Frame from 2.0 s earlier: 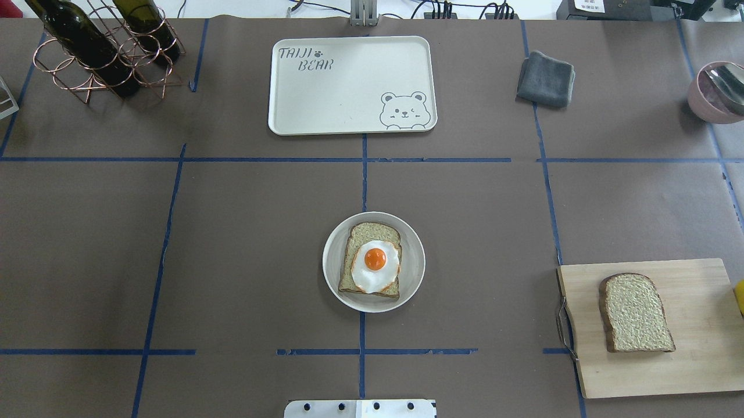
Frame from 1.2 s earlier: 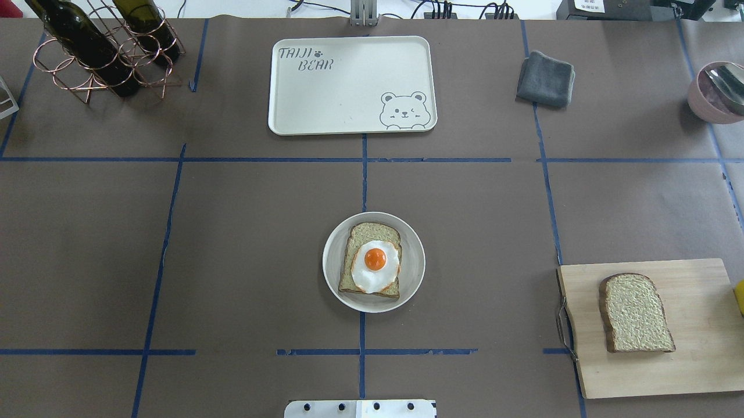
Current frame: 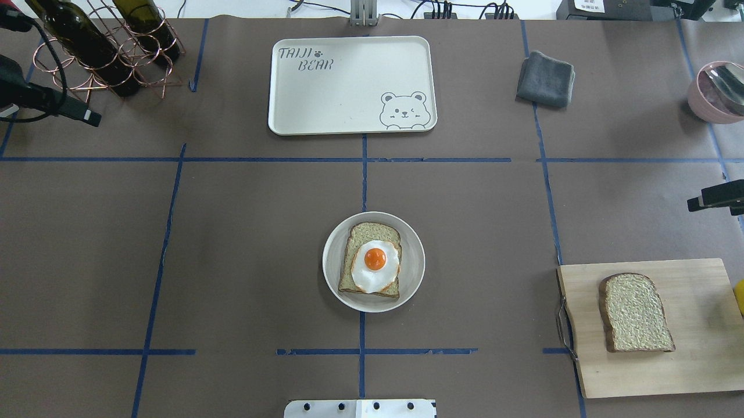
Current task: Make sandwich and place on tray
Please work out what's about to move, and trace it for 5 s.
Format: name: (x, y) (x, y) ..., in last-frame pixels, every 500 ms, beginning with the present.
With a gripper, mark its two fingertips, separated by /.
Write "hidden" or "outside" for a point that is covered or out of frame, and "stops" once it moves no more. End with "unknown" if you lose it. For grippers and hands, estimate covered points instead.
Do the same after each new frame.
plain bread slice: (636, 313) (636, 313) (636, 313) (636, 313) (636, 313) (637, 313) (640, 313) (626, 312) (612, 304) (593, 288) (544, 262)
robot's left gripper: (61, 112)/(98, 122) (147, 145)/(184, 144) (172, 154)/(209, 153) (174, 155)/(211, 154) (175, 154)/(212, 153) (175, 154)/(212, 153) (175, 154)/(212, 153) (180, 153)/(218, 151) (194, 160)/(231, 157) (224, 172)/(262, 170) (250, 187)/(287, 185)
robot's right gripper: (690, 205)/(729, 209) (678, 255)/(719, 260) (637, 281)/(679, 284) (633, 298)/(675, 301) (640, 305)/(682, 308) (646, 309)/(670, 311) (652, 310)/(659, 311) (646, 308)/(651, 308) (639, 301)/(640, 301) (625, 288)/(626, 288) (584, 265)/(585, 266)

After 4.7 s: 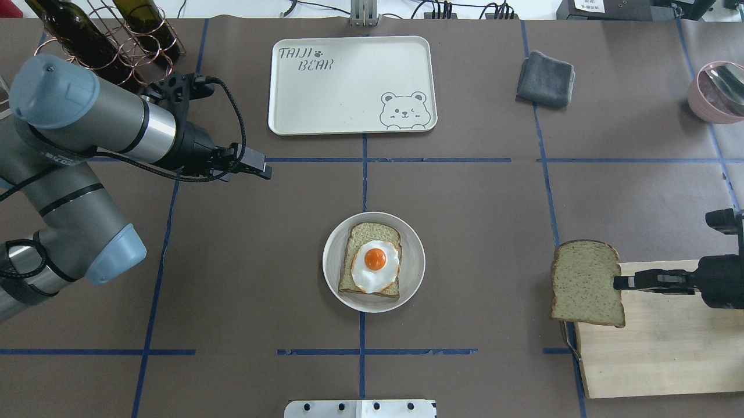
plain bread slice: (587, 283) (523, 251) (461, 224) (406, 234) (366, 254) stops
robot's left gripper: (232, 176)/(270, 174) (258, 194)/(295, 191) (265, 202)/(302, 198) (265, 203)/(302, 200) (265, 204)/(302, 200) (266, 203)/(302, 200) (283, 208)/(318, 205) (302, 226)/(322, 225) (313, 238)/(332, 238) (318, 249)/(335, 249) (322, 252)/(337, 252)
robot's right gripper: (615, 282)/(616, 282) (564, 255)/(565, 255) (485, 222)/(487, 223) (412, 235)/(414, 235) (392, 254)/(394, 254) (395, 251)/(397, 252) (393, 228)/(414, 236) (405, 198)/(440, 215) (420, 180)/(455, 199) (424, 175)/(459, 194) (428, 175)/(463, 194)

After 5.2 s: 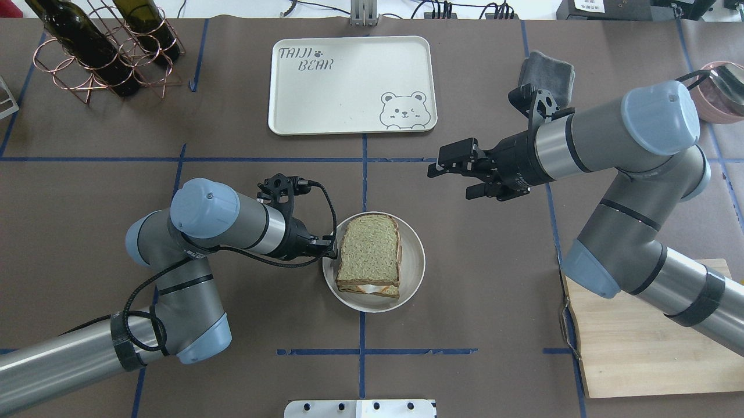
plain bread slice: (370, 251) (370, 247) (368, 231) (374, 194) (373, 141) (355, 82) (337, 62) (341, 67) stops
round white plate: (373, 262) (376, 260) (376, 245) (382, 206) (381, 154) (361, 92) (345, 69) (347, 75) stops
bread slice with fried egg: (372, 261) (374, 258) (374, 243) (380, 205) (379, 154) (361, 93) (346, 71) (348, 77) stops
robot's left gripper: (324, 254)/(338, 254) (332, 255)/(334, 255) (331, 242)/(333, 242) (334, 207)/(336, 207) (332, 147)/(334, 146) (320, 107)/(322, 106) (311, 94)/(312, 93) (315, 102)/(316, 101) (314, 112)/(327, 98) (308, 104)/(326, 88) (299, 104)/(320, 87)
robot's right gripper: (430, 173)/(465, 193) (436, 171)/(470, 191) (455, 169)/(489, 190) (490, 164)/(523, 187) (501, 159)/(534, 183) (501, 155)/(534, 180) (503, 153)/(535, 178) (506, 149)/(539, 174) (507, 147)/(539, 172) stops

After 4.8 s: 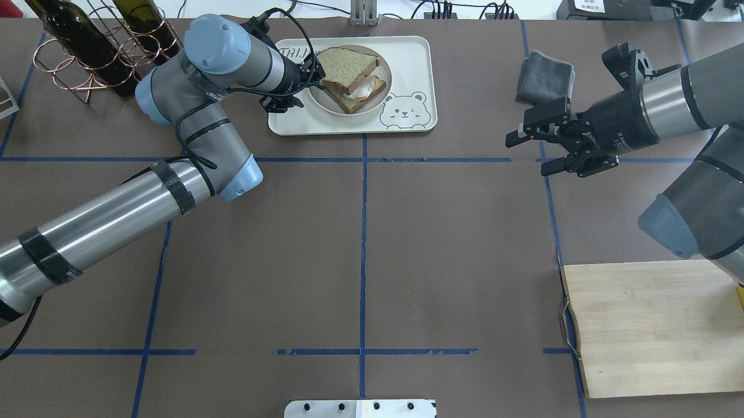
robot's left gripper: (301, 103)/(321, 87) (279, 111)/(307, 91) (204, 109)/(247, 96) (82, 83)/(129, 91) outside/(2, 80) outside outside outside outside outside outside
robot's right gripper: (507, 143)/(540, 169) (523, 131)/(555, 159) (557, 126)/(588, 153) (621, 163)/(657, 174) (711, 186)/outside outside outside stops

